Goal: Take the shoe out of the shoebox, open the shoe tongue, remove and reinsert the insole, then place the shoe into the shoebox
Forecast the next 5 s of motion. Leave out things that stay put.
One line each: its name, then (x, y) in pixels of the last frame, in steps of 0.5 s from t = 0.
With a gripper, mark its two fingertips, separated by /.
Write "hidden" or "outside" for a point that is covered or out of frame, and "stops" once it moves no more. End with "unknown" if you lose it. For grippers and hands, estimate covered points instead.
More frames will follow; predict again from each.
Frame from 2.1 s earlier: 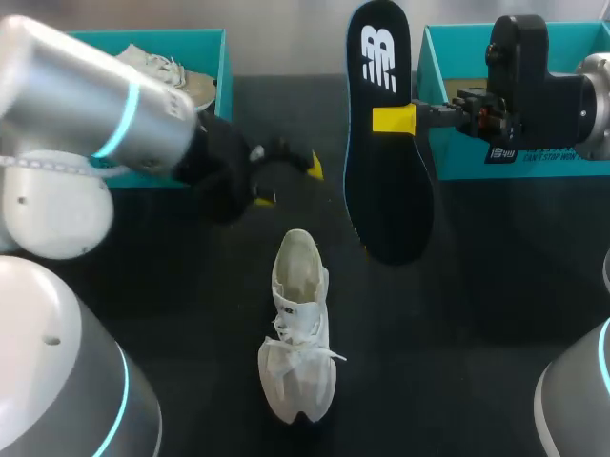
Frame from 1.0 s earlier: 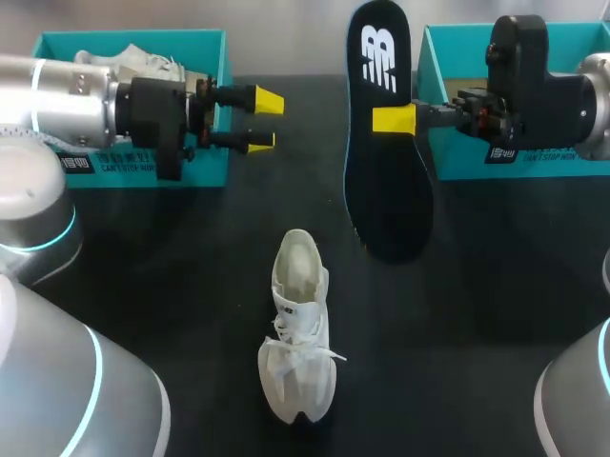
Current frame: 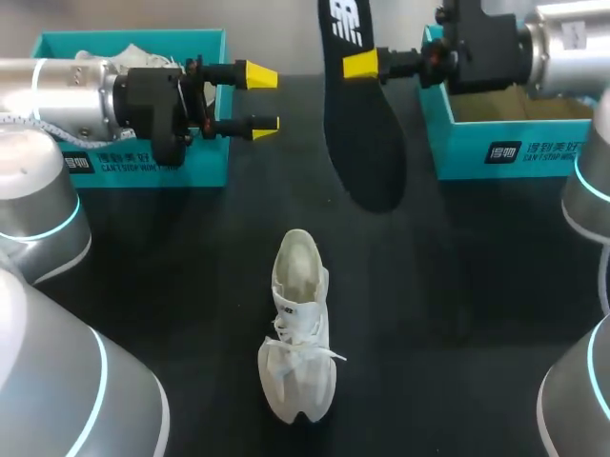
black and blue insole: (358, 95) (351, 76) (327, 80) (317, 91) (305, 96) (300, 95) (298, 92) (296, 89) (289, 91) (268, 104) (253, 117)
robot's left gripper: (275, 74)/(277, 116) (275, 74)/(277, 115) (275, 74)/(277, 115) (275, 74)/(277, 115) (272, 67)/(278, 109) (282, 65)/(285, 97) (286, 73)/(287, 89) (292, 79)/(292, 82) (286, 80)/(286, 83) (261, 92)/(261, 95) (244, 102)/(244, 106)
robot's right gripper: (341, 61)/(341, 61) (334, 42)/(334, 43) (311, 42)/(311, 43) (302, 55)/(303, 57) (296, 51)/(296, 53) (289, 53)/(289, 55) (288, 53)/(289, 54) (289, 52)/(289, 54) (292, 33)/(296, 70) (320, 32)/(325, 88) (339, 38)/(342, 94)

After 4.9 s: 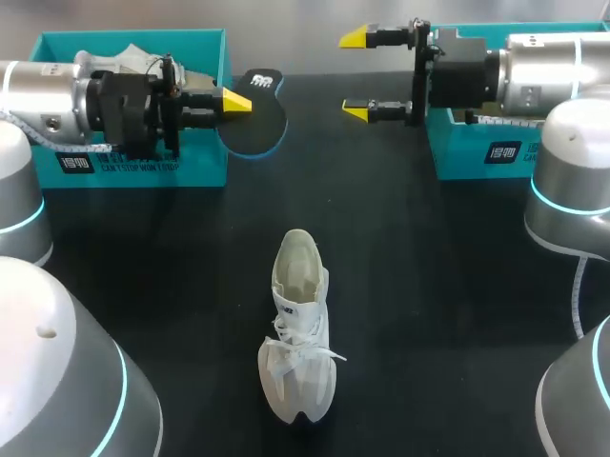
black and blue insole: (254, 116) (248, 118) (241, 106) (243, 94) (244, 88) (245, 82) (249, 89) (255, 101) (265, 110) (276, 120) (280, 129)
robot's left gripper: (248, 101)/(248, 105) (242, 105)/(242, 109) (238, 94)/(238, 99) (237, 88)/(237, 93) (236, 76)/(236, 80) (236, 74)/(236, 76) (247, 77)/(246, 78) (243, 74)/(243, 74) (258, 84)/(258, 82) (268, 88)/(267, 86) (273, 98)/(273, 95)

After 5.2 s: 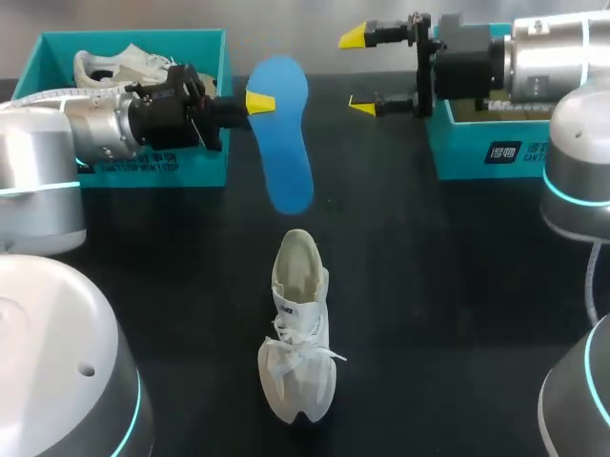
black and blue insole: (282, 132) (282, 133) (282, 133) (282, 133) (282, 133) (282, 133) (282, 133) (282, 133) (280, 132) (271, 120) (259, 89)
robot's left gripper: (274, 100)/(273, 97) (274, 100)/(273, 98) (274, 100)/(274, 98) (274, 100)/(273, 98) (274, 100)/(273, 98) (274, 100)/(273, 98) (274, 100)/(273, 98) (274, 100)/(273, 98) (274, 100)/(273, 98) (263, 93)/(262, 91) (253, 71)/(252, 71)
robot's right gripper: (337, 38)/(347, 90) (327, 18)/(355, 69) (287, 11)/(335, 52) (255, 25)/(319, 44) (223, 33)/(291, 36) (238, 12)/(307, 20) (265, 17)/(327, 42) (293, 32)/(343, 72) (316, 40)/(347, 91) (335, 42)/(343, 99) (342, 46)/(338, 103)

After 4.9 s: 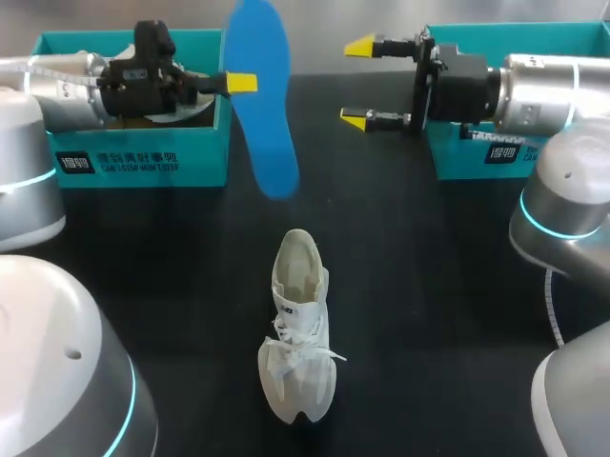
black and blue insole: (263, 95) (253, 77) (253, 71) (251, 71) (254, 84) (262, 96) (268, 96) (277, 90) (282, 89) (287, 91) (291, 92)
robot's left gripper: (255, 76)/(255, 75) (248, 70)/(248, 71) (250, 69)/(250, 72) (248, 71)/(248, 75) (250, 81)/(250, 85) (255, 88)/(255, 91) (263, 85)/(263, 88) (274, 79)/(273, 82) (279, 78)/(278, 81) (283, 79)/(283, 82) (286, 83)/(286, 86)
robot's right gripper: (342, 45)/(339, 102) (343, 46)/(338, 103) (343, 46)/(337, 103) (343, 45)/(337, 102) (342, 45)/(337, 103) (342, 45)/(337, 102) (342, 45)/(337, 102) (329, 60)/(329, 114) (316, 68)/(318, 119) (302, 73)/(307, 121) (294, 87)/(298, 116)

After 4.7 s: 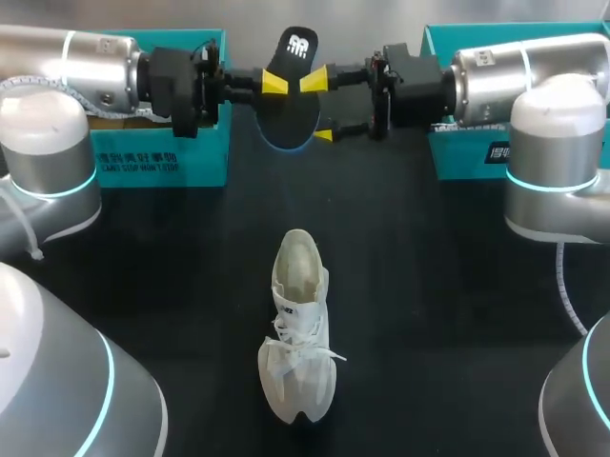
black and blue insole: (290, 92) (291, 92) (293, 91) (296, 92) (296, 92) (296, 93) (297, 93) (300, 94) (302, 95) (319, 85) (315, 91)
robot's left gripper: (285, 82)/(285, 85) (287, 83)/(287, 86) (289, 82)/(289, 85) (291, 83)/(291, 85) (291, 84)/(291, 87) (292, 86)/(292, 89) (292, 86)/(291, 93) (270, 82)/(260, 129) (266, 92)/(247, 147) (254, 100)/(236, 156) (246, 120)/(232, 175)
robot's right gripper: (297, 80)/(302, 117) (292, 92)/(295, 114) (287, 95)/(290, 113) (286, 102)/(288, 113) (284, 100)/(286, 110) (285, 101)/(286, 108) (285, 103)/(285, 106) (292, 105)/(293, 107) (291, 104)/(292, 106) (308, 100)/(309, 101) (303, 113)/(304, 114)

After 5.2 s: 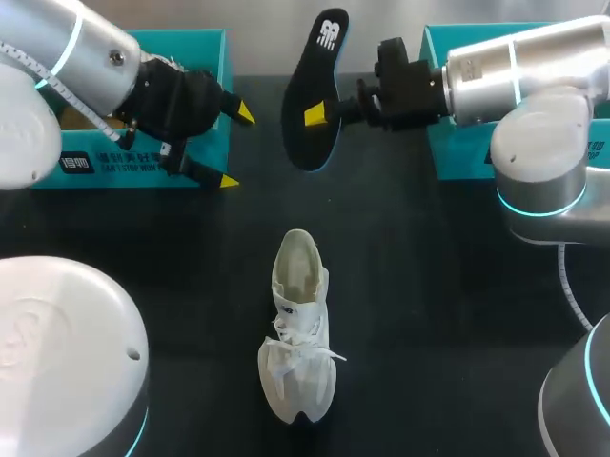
black and blue insole: (314, 93) (316, 113) (317, 120) (313, 137) (309, 152) (307, 161) (309, 163) (311, 168) (304, 179) (300, 181) (298, 183)
robot's left gripper: (246, 121)/(234, 175) (242, 159)/(233, 209) (244, 166)/(235, 212) (239, 204)/(229, 246) (250, 226)/(238, 269) (251, 232)/(239, 274) (259, 241)/(251, 284) stops
robot's right gripper: (303, 113)/(304, 114) (306, 140)/(307, 140) (308, 147)/(308, 147) (302, 166)/(303, 166) (300, 185)/(300, 185) (298, 189)/(299, 188) (297, 194)/(298, 194) (298, 201)/(299, 200) (291, 212)/(292, 211) (289, 215)/(289, 214) (288, 217)/(288, 216)

